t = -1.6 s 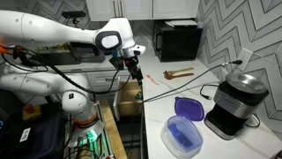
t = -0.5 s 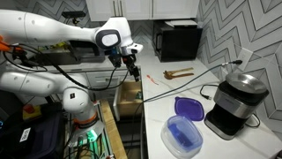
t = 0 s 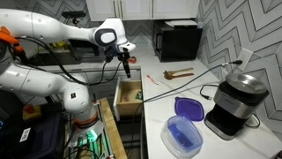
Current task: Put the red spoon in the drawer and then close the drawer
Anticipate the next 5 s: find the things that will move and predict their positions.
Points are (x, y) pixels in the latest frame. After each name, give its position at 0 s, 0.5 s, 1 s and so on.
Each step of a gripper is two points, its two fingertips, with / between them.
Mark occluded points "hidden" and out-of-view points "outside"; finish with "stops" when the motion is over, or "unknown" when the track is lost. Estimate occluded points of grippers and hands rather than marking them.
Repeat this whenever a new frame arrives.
gripper: (130, 78)/(128, 72) (130, 78)/(129, 72) (129, 79)/(131, 73) (134, 79)/(138, 72) (135, 78)/(139, 72) (136, 78)/(140, 72) (140, 78)/(144, 72) (146, 80)/(150, 74) (149, 82)/(153, 76) (151, 82)/(153, 80) (152, 82)/(153, 81)

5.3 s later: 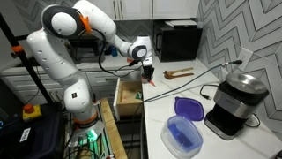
red spoon: (149, 81) (141, 81) (135, 84) (132, 95) (131, 100) stops
gripper: (149, 82)/(150, 81) (139, 80)/(140, 79) (134, 84)/(135, 83) (130, 86)/(135, 83) (125, 85)/(131, 80) (122, 86)/(124, 80) (122, 85)/(123, 79) (119, 85)/(116, 79) (118, 86)/(112, 82) (121, 85)/(113, 83) (123, 85)/(116, 83)

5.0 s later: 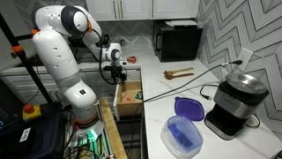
red spoon: (131, 100) (132, 100) (135, 100) (139, 99) (142, 99) (144, 99) (145, 99) (145, 99) (145, 99) (145, 99) hidden
wooden drawer with white front: (129, 98) (130, 98) (133, 98) (138, 98) (141, 98) (143, 97) (144, 97) (144, 97) (144, 97) (144, 97) (146, 97)
gripper: (123, 85)/(116, 83) (125, 85)/(118, 83) (127, 84)/(120, 83) (131, 83)/(125, 83) (134, 83)/(129, 83) (137, 82)/(132, 82) (135, 81)/(131, 80) (131, 83)/(127, 82) (132, 83)/(128, 82) (134, 83)/(130, 82) (136, 82)/(133, 82)

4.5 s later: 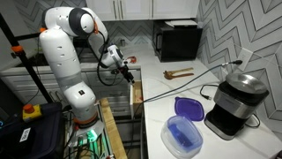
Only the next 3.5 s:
wooden drawer with white front: (144, 97) (146, 97) (148, 97) (150, 97) stops
gripper: (134, 83)/(130, 82) (137, 82)/(133, 82) (139, 81)/(136, 81) (141, 81)/(137, 81) (141, 81)/(138, 81) (141, 80)/(138, 80) (138, 75)/(136, 73) (133, 70)/(132, 66)

